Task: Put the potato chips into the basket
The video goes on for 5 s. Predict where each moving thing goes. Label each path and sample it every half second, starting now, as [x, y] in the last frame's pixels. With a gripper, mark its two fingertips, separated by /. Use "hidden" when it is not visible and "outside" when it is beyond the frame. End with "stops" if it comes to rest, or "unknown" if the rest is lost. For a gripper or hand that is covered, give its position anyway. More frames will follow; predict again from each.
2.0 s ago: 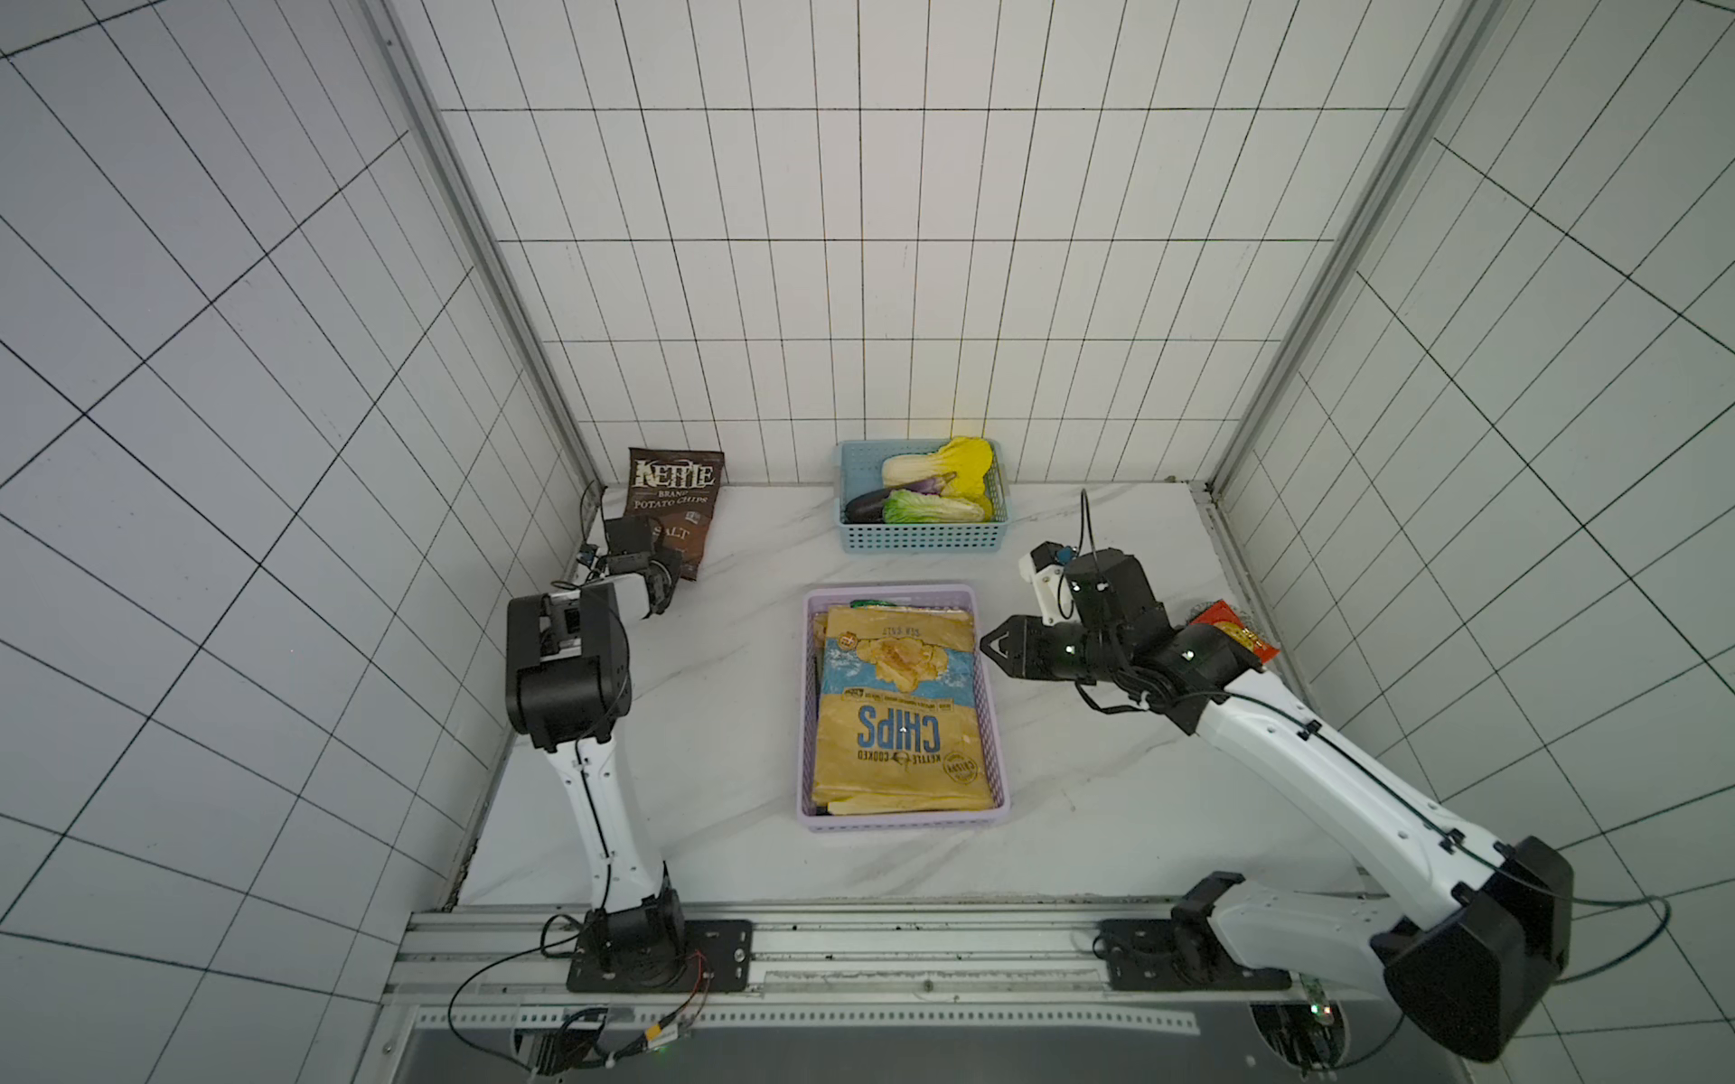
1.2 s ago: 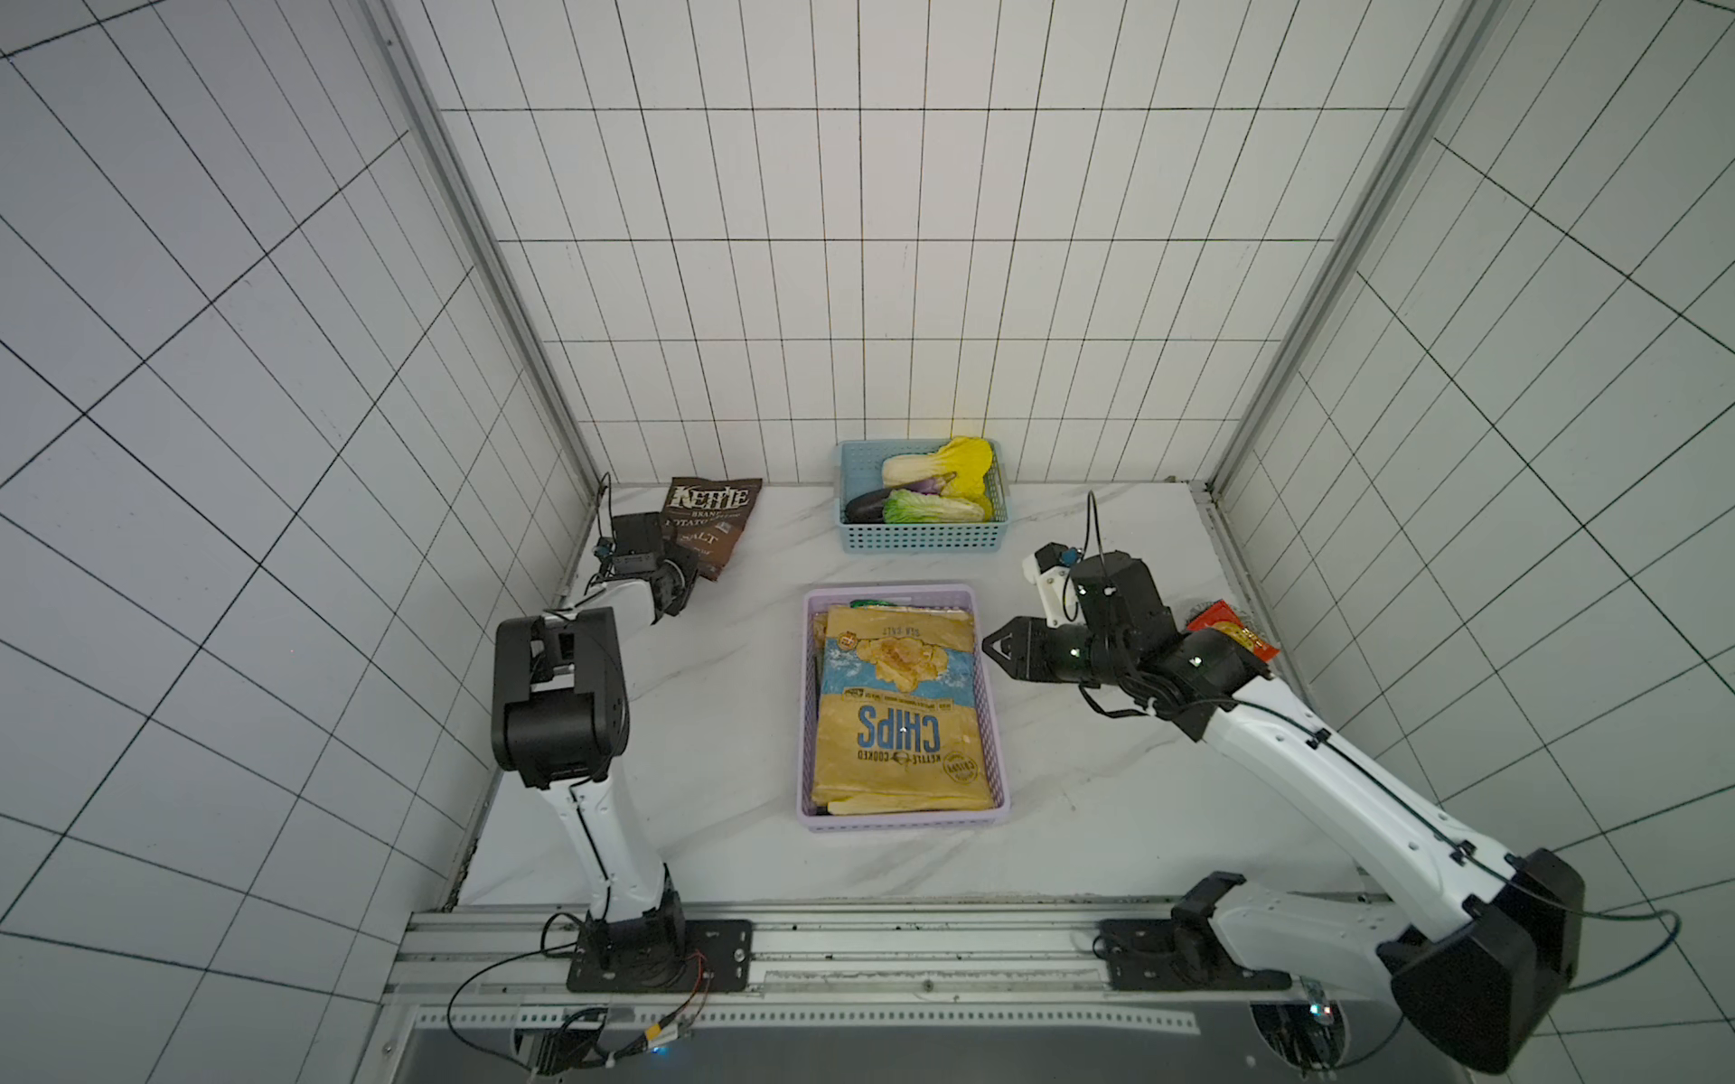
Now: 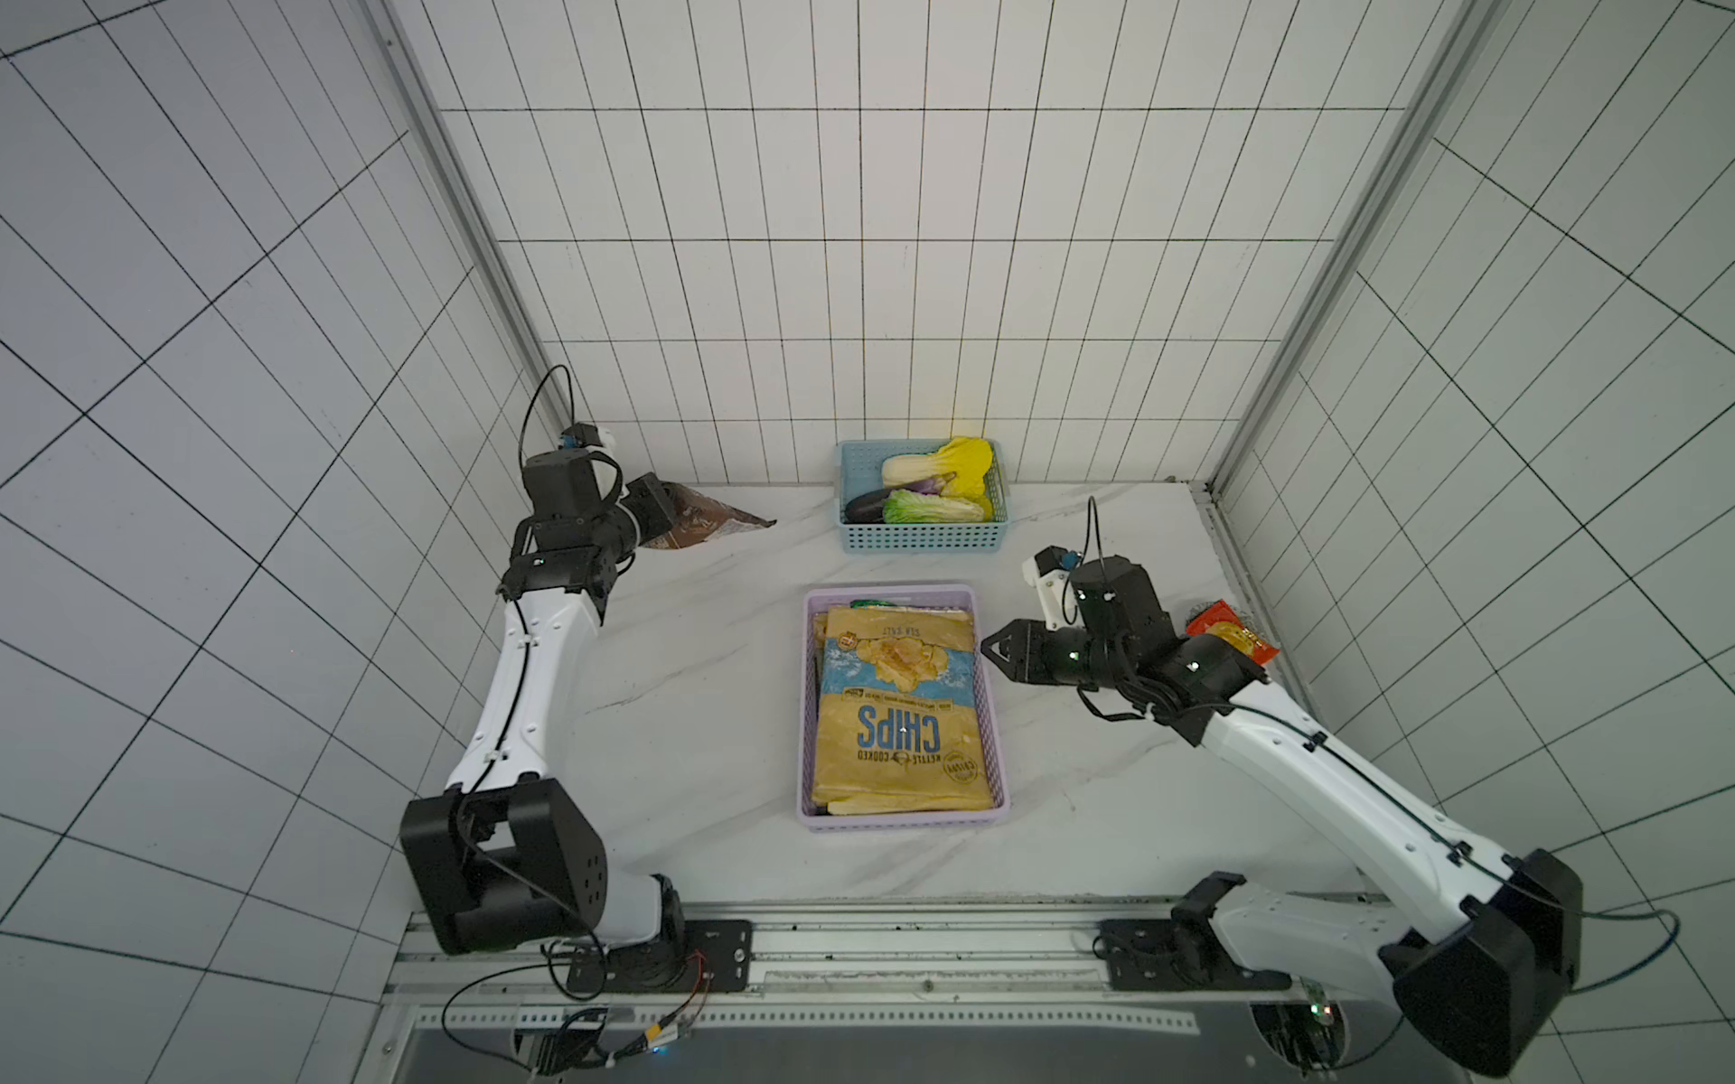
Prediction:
brown Kettle potato chips bag: [699, 515] [732, 515] [789, 537] [858, 603] [868, 613] [873, 619] [873, 621] [873, 617] [873, 610] [911, 620] [911, 636]
robot's left gripper: [668, 491]/[669, 491] [693, 484]/[694, 483] [749, 502]/[750, 502] [819, 560]/[820, 560] [837, 573]/[838, 573] [840, 575]/[841, 574] [841, 575]/[842, 575] [830, 572]/[852, 565] [695, 482]/[721, 454] [759, 519]/[797, 562] [803, 572]/[825, 612]
robot's right gripper: [982, 646]/[1000, 648] [982, 644]/[1000, 646] [986, 641]/[1004, 642] [970, 647]/[993, 646] [924, 620]/[948, 601] [857, 648]/[886, 610] [838, 618]/[863, 585] [847, 592]/[848, 590] [896, 585]/[898, 583] [933, 592]/[934, 591] [927, 605]/[928, 603]

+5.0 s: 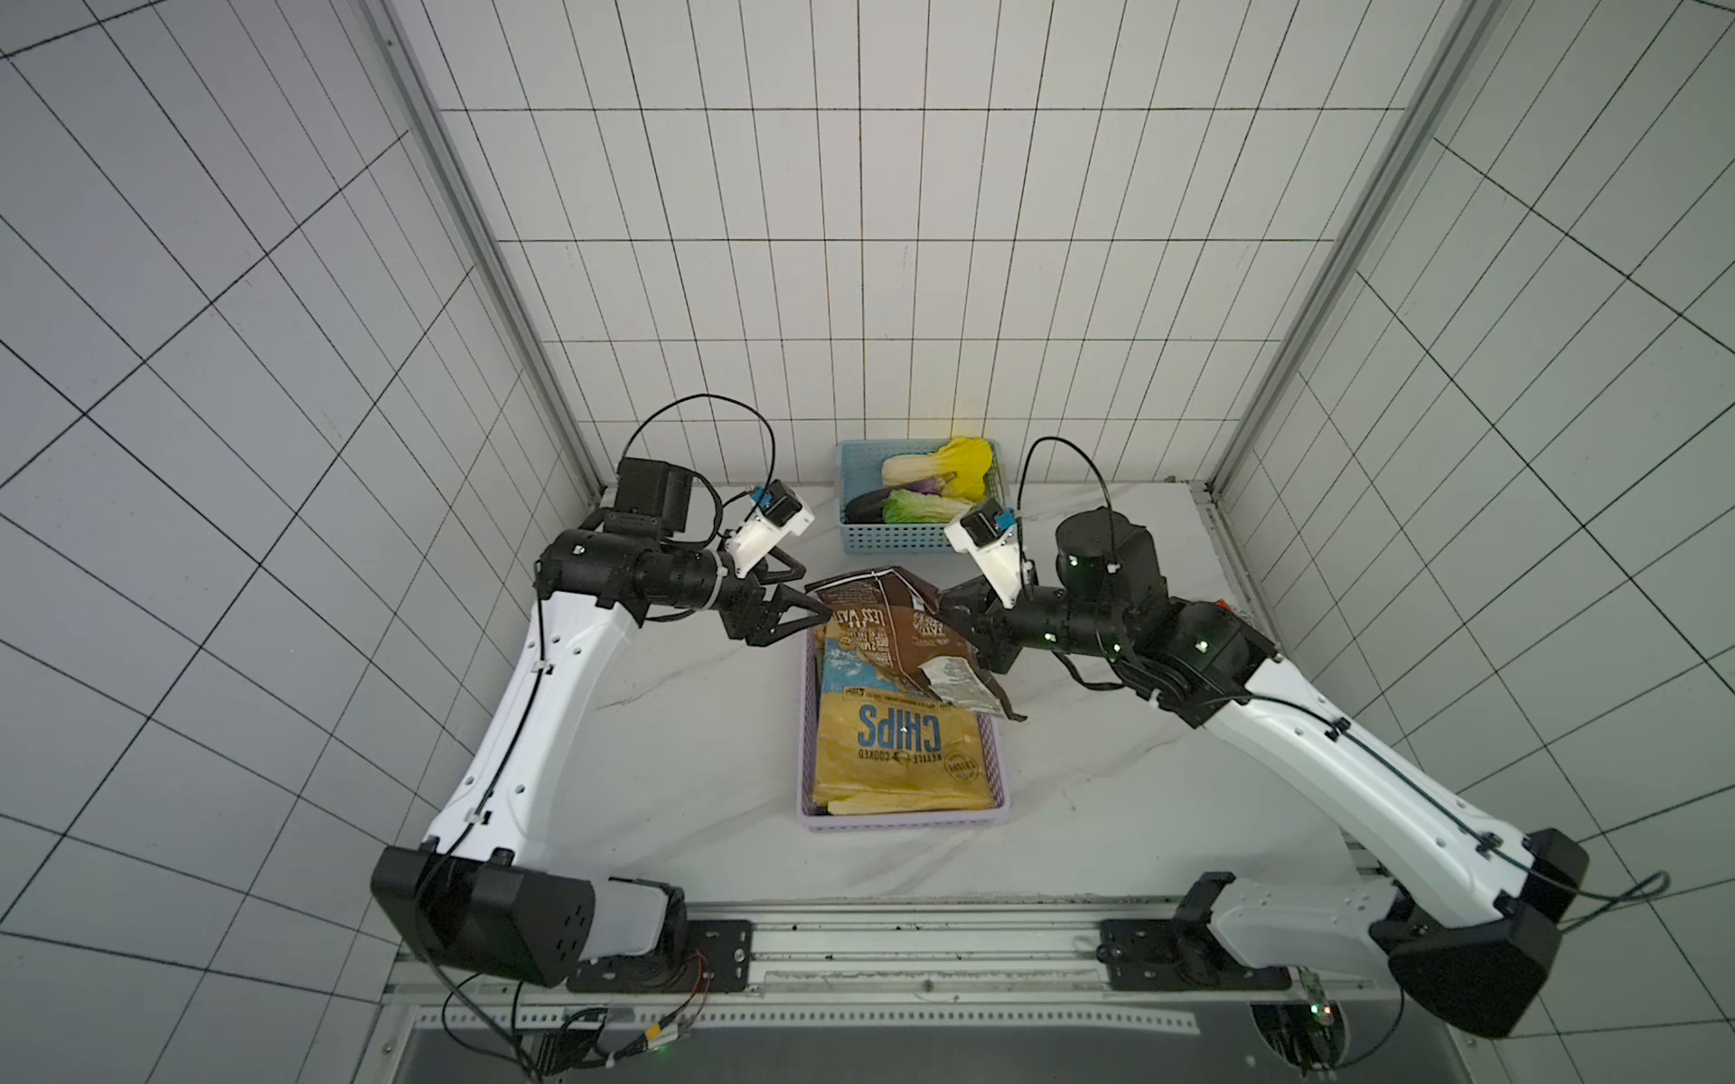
brown Kettle potato chips bag: [911, 637] [914, 642] [896, 611] [892, 576] [895, 581] [901, 619] [905, 653] [911, 661] [908, 664] [914, 713] [916, 707]
robot's left gripper: [805, 574]/[826, 613] [817, 588]/[823, 597] [823, 550]/[823, 551] [827, 510]/[828, 511] [838, 487]/[839, 488] [841, 600]/[842, 602] [832, 716]/[837, 745] [804, 696]/[815, 748] [856, 634]/[877, 674] [845, 754]/[859, 791] [825, 667]/[847, 702]
robot's right gripper: [927, 605]/[928, 604] [928, 611]/[929, 609] [949, 574]/[950, 573] [947, 527]/[949, 526] [953, 496]/[954, 496] [954, 593]/[955, 592] [962, 679]/[974, 674] [1021, 702]/[1053, 687] [953, 678]/[970, 674] [949, 759]/[968, 752] [954, 702]/[984, 692]

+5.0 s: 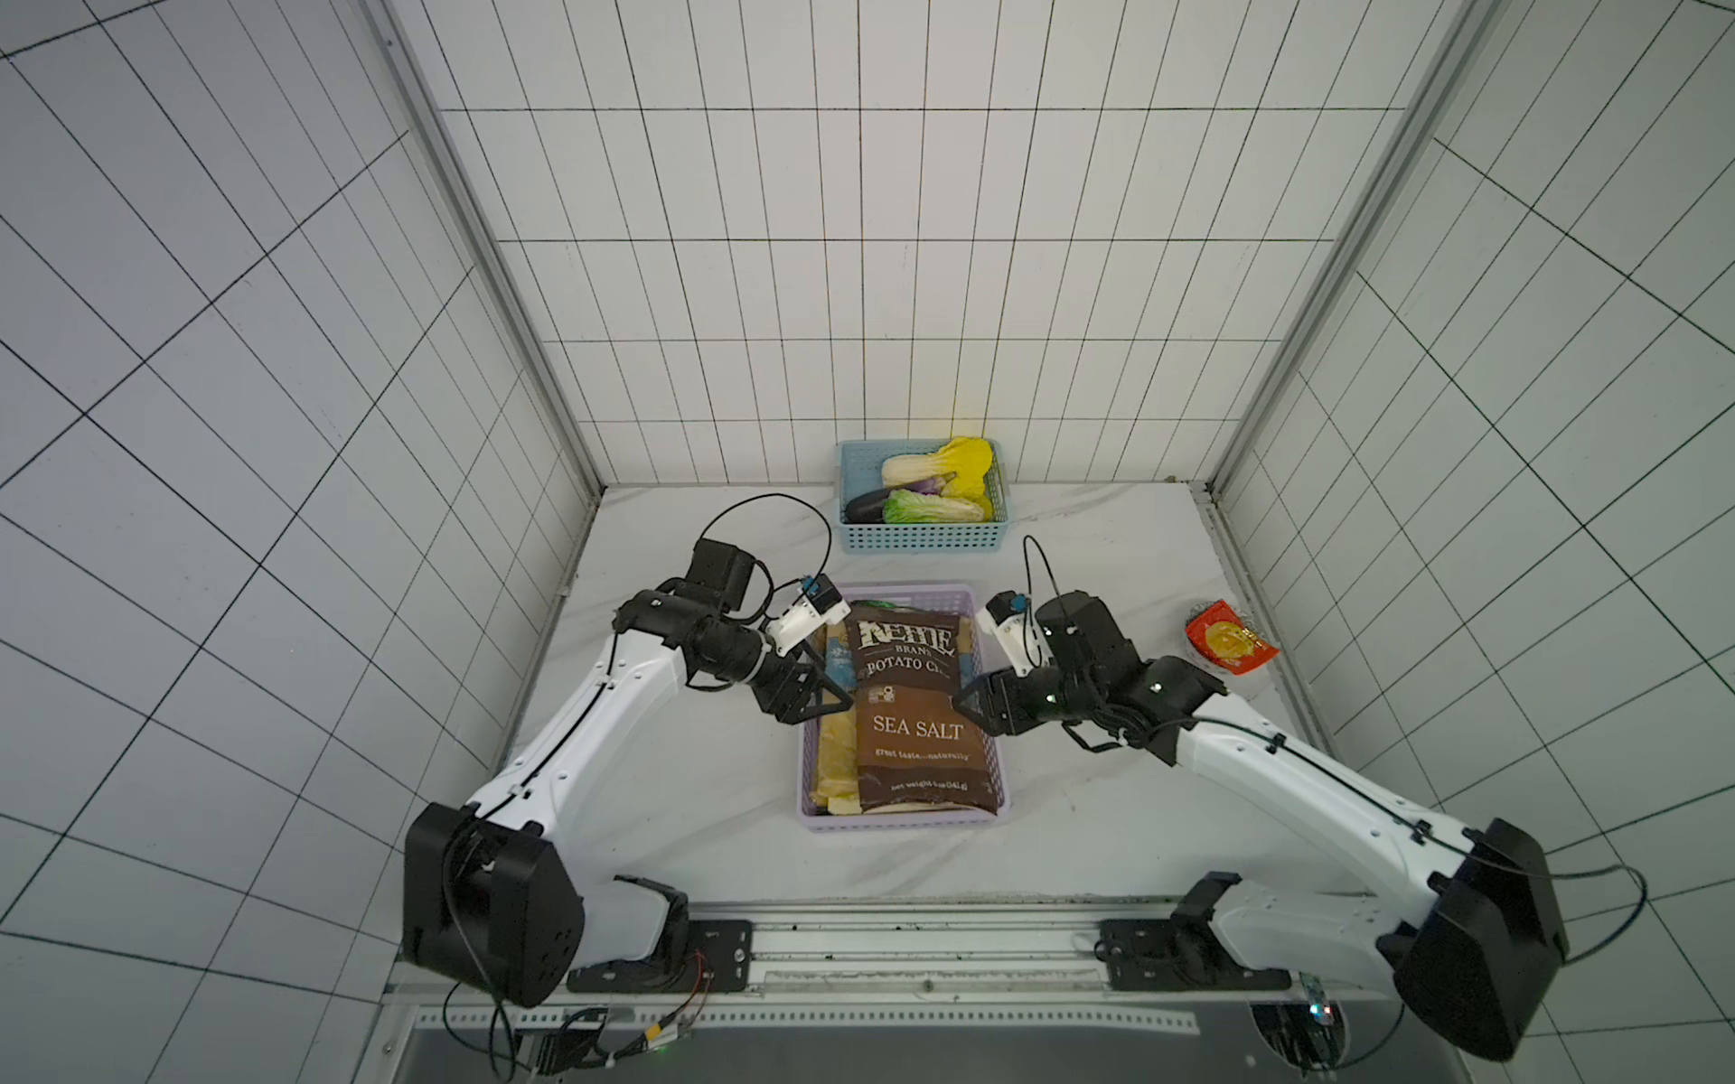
robot's left gripper: [825, 667]/[847, 702] [830, 621]/[860, 641] [826, 620]/[857, 639] [823, 620]/[855, 638] [822, 619]/[854, 637] [821, 616]/[853, 635] [821, 599]/[854, 613] [832, 592]/[851, 597] [833, 601]/[852, 607] [844, 605]/[858, 610] [854, 608]/[855, 609]
robot's right gripper: [954, 702]/[984, 692] [917, 695]/[923, 694] [886, 799]/[891, 794] [877, 793]/[885, 785] [896, 775]/[906, 763] [931, 812]/[941, 800] [930, 801]/[942, 786] [961, 768]/[975, 752] stops

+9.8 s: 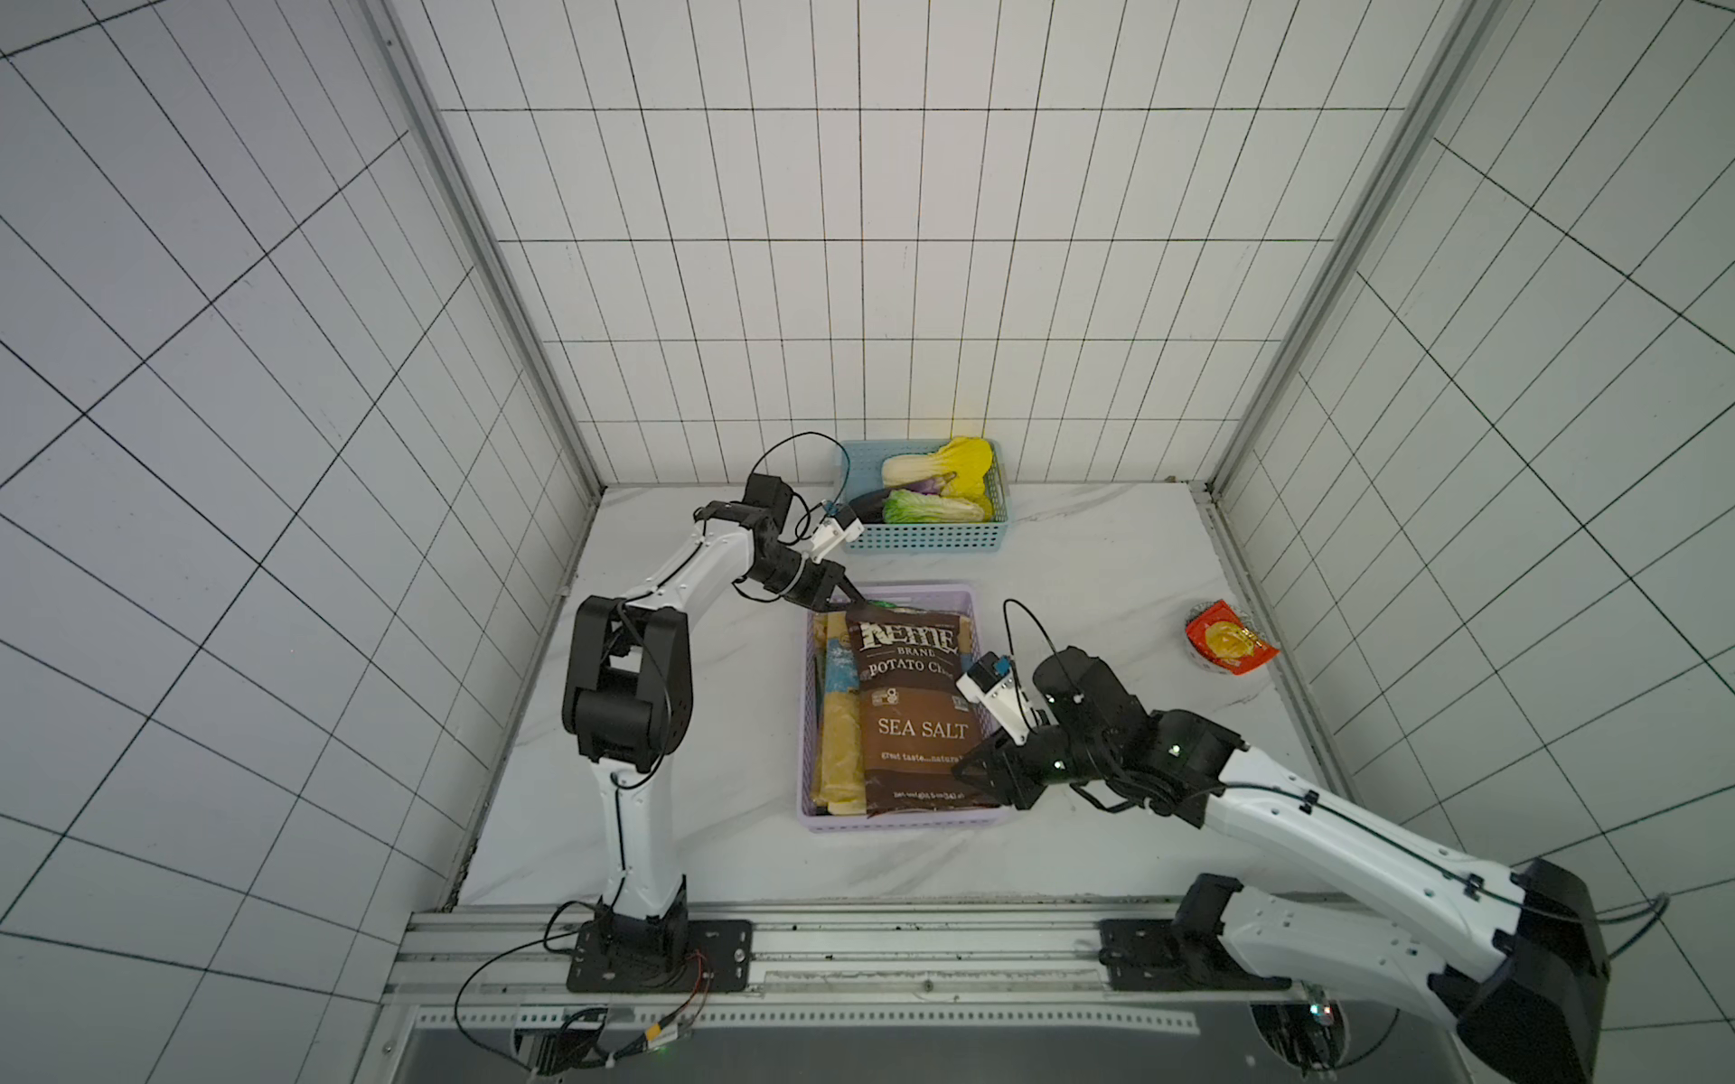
robot's left gripper: [861, 606]/[862, 606] [854, 596]/[855, 596] [791, 539]/[839, 564] [754, 576]/[811, 599] [727, 595]/[787, 610] [702, 630]/[764, 635] [690, 618]/[754, 619] [666, 620]/[731, 615] [656, 610]/[719, 600] stops
robot's right gripper: [953, 772]/[966, 760] [953, 769]/[966, 757] [910, 796]/[923, 782] [882, 802]/[894, 788] [922, 731]/[946, 708] [1050, 647]/[1105, 642] [1114, 641]/[1194, 648] [1123, 652]/[1205, 655] [1131, 650]/[1214, 652] [1120, 642]/[1193, 644] [1110, 636]/[1178, 635]

